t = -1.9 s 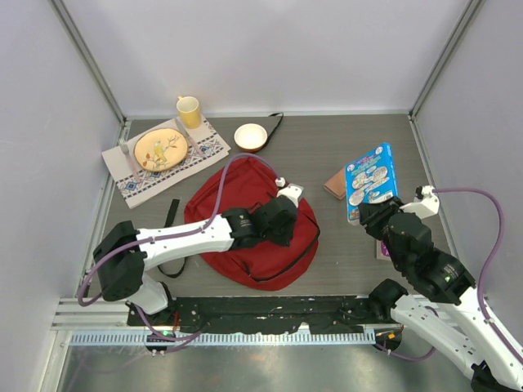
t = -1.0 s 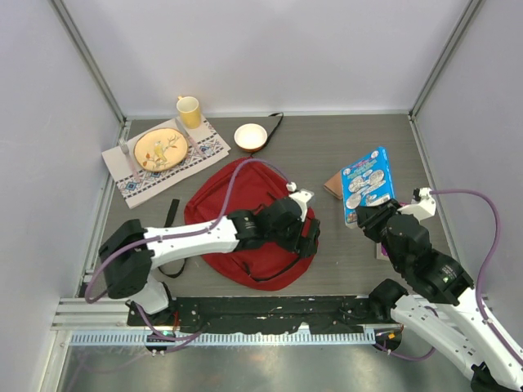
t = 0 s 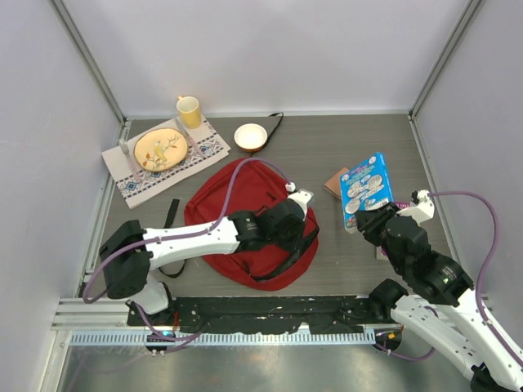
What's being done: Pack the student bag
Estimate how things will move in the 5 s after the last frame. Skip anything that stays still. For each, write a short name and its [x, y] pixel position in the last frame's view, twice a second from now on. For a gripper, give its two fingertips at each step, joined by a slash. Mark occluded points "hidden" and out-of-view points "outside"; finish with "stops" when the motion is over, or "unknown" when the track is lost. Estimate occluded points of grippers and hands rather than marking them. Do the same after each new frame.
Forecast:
blue book: [366, 192] [348, 201] [311, 225] [293, 230] [282, 228] hidden hidden hidden hidden hidden hidden
robot's left gripper: [302, 243]/[302, 243] [279, 204]/[279, 204] [268, 191]/[268, 191] [272, 205]/[272, 205] [274, 206]/[274, 206] [278, 206]/[278, 206] [280, 205]/[280, 205] [283, 206]/[283, 206] [280, 209]/[280, 209] stops
robot's right gripper: [356, 213]/[361, 216] [348, 218]/[353, 222] [316, 245]/[320, 247] [294, 247]/[297, 249] [283, 238]/[285, 240] [276, 228]/[278, 232] [251, 220]/[254, 223] [249, 222]/[255, 227] [261, 225]/[276, 231] [262, 231]/[267, 233] [246, 224]/[254, 227]

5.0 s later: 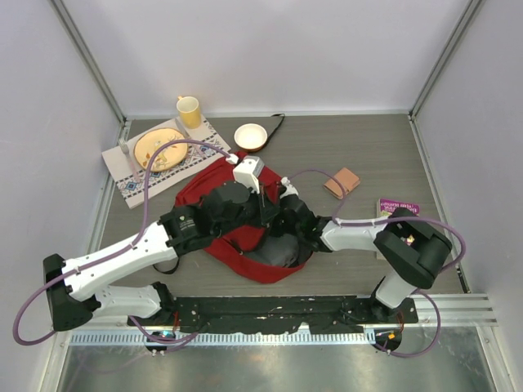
purple paperback book: [400, 231] [400, 231] [400, 231] [400, 231] [400, 231] [399, 231] [395, 228] [384, 223] [370, 221] stops
robot's left gripper: [279, 209]/[279, 209] [278, 213]/[278, 213] [272, 217]/[292, 222] [294, 204]/[319, 213] [311, 208]/[336, 217] [312, 211]/[337, 219] [313, 211]/[337, 219] [326, 196]/[351, 202] [341, 216]/[363, 220] [344, 226]/[363, 228] [352, 225]/[363, 226]
robot's right gripper: [246, 225]/[257, 227] [286, 222]/[301, 226] [351, 191]/[375, 208] [401, 205]/[419, 230] [412, 214]/[426, 240] [416, 220]/[427, 246] [408, 211]/[418, 235] [391, 209]/[402, 231] [378, 212]/[389, 233] stops

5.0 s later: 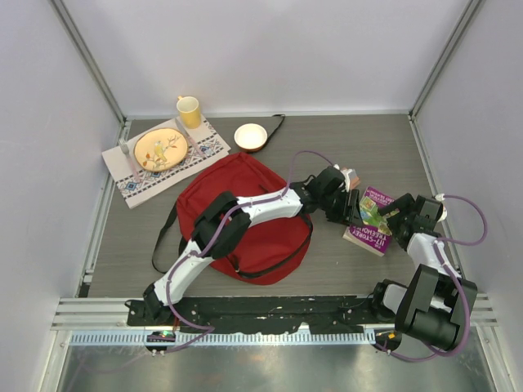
purple paperback book: [372, 221] [372, 221] [373, 220] [366, 214] [354, 202] [344, 188] [332, 188] [323, 192] [305, 222] [296, 232] [305, 235]
brown leather wallet: [342, 183] [342, 183] [342, 183] hidden hidden hidden hidden hidden [331, 179] stops
robot's left gripper: [353, 225]/[363, 226] [359, 225]/[368, 225] [361, 226]/[366, 226] [361, 227]/[361, 227] [352, 204]/[352, 204] [342, 198]/[342, 199] [332, 198]/[333, 198] [322, 199]/[322, 199] [293, 235]/[293, 235] [280, 242]/[283, 242] [269, 244]/[287, 243]
robot's right gripper: [379, 211]/[391, 232] [378, 210]/[391, 231] [378, 210]/[391, 231] [377, 211]/[390, 232] [385, 187]/[397, 210] [367, 184]/[376, 204] [351, 178]/[357, 193] [334, 185]/[337, 197] [316, 216]/[321, 230] [314, 226]/[322, 239] [312, 232]/[323, 246]

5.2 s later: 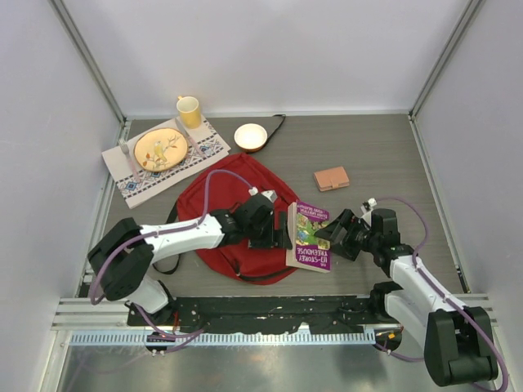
purple paperback book: [309, 236] [311, 235] [311, 235] [311, 234] [310, 230] [305, 207] [280, 172] [287, 173] [297, 170] [305, 167] [304, 168]
robot's left gripper: [272, 248]/[291, 247] [288, 242]/[307, 239] [292, 241]/[310, 236] [286, 245]/[307, 241] [302, 244]/[304, 244] [297, 228]/[301, 228] [272, 191]/[275, 190] [283, 190]/[286, 189] [293, 186]/[296, 185] [300, 187]/[302, 185] [299, 189]/[301, 188]
robot's right gripper: [315, 234]/[328, 248] [316, 237]/[329, 250] [316, 237]/[329, 250] [316, 237]/[328, 249] [316, 238]/[327, 249] [321, 218]/[335, 230] [322, 201]/[326, 210] [316, 203]/[318, 212] [310, 195]/[313, 204] [309, 192]/[308, 195] [315, 183]/[315, 187]

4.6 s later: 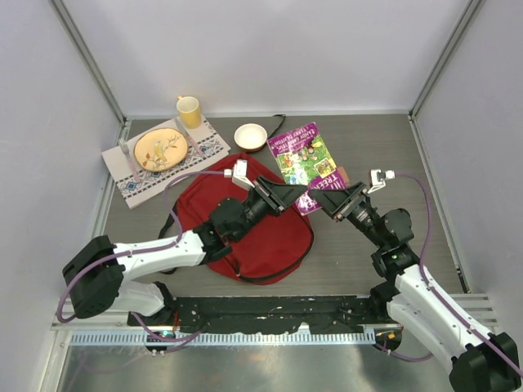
purple paperback book: [306, 167] [303, 168] [323, 178] [356, 194] [364, 201] [363, 202] [361, 202] [360, 203] [359, 203] [360, 203] [347, 207]
robot's left gripper: [301, 187]/[303, 185] [299, 189]/[300, 187] [288, 195]/[305, 189] [279, 233]/[305, 243] [292, 256]/[310, 269] [294, 260]/[305, 269] [297, 263]/[304, 267] [294, 257]/[304, 263] [297, 260]/[297, 260] [293, 243]/[293, 243] [272, 194]/[272, 194]
robot's right gripper: [311, 190]/[311, 193] [314, 182]/[314, 184] [324, 186]/[326, 188] [356, 202]/[360, 206] [363, 208]/[368, 213] [362, 209]/[366, 213] [360, 209]/[365, 214] [359, 210]/[364, 214] [358, 210]/[363, 215] [359, 212]/[364, 216] [352, 211]/[357, 215]

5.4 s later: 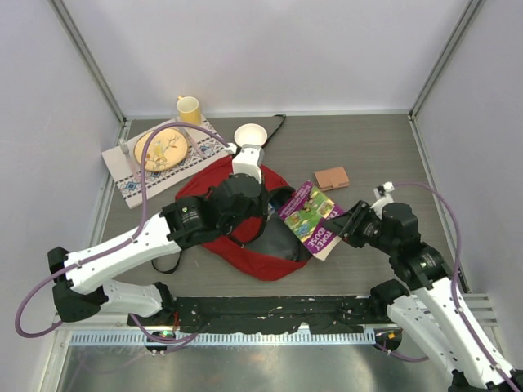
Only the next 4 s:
purple paperback book: [312, 220] [294, 229] [288, 219] [286, 230] [277, 224] hidden [257, 212] [257, 212] hidden
robot's left gripper: [269, 194]/[269, 194] [272, 198]/[272, 198] [273, 198]/[273, 198] [277, 198]/[277, 198] [284, 203]/[284, 203] [287, 207]/[287, 207] [278, 209]/[278, 209] stops
robot's right gripper: [322, 224]/[326, 227] [302, 228]/[303, 232] [294, 217]/[295, 222] [294, 230]/[295, 235] [283, 221]/[284, 226] [256, 213]/[259, 217] [261, 214]/[272, 223] [272, 228]/[276, 231] [257, 215]/[260, 217]

